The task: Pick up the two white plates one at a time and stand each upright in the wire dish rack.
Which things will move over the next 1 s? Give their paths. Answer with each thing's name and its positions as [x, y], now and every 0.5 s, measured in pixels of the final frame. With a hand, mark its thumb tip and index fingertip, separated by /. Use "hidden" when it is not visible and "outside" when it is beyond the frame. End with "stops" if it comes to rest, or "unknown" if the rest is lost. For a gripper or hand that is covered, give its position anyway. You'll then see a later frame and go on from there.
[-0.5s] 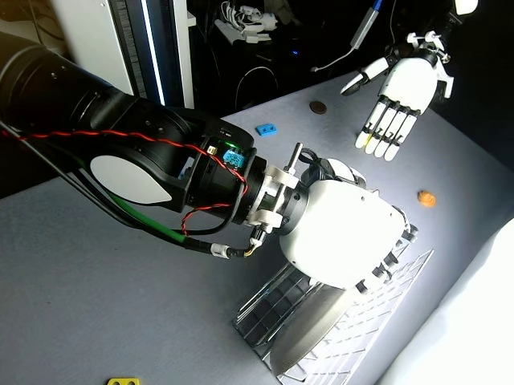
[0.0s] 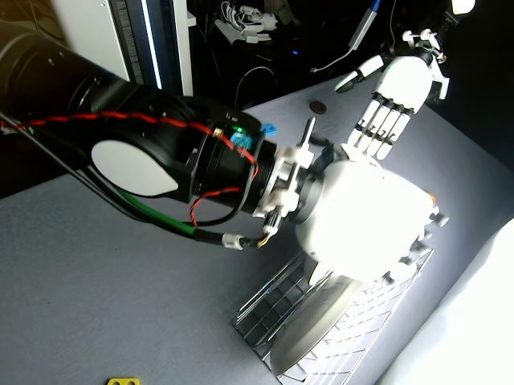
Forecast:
left robot hand: [372, 191]/[418, 213] [356, 181]/[428, 181] [309, 152]/[383, 138]
right robot hand: [337, 91]/[349, 145] [328, 81]/[337, 135] [314, 75]/[325, 135]

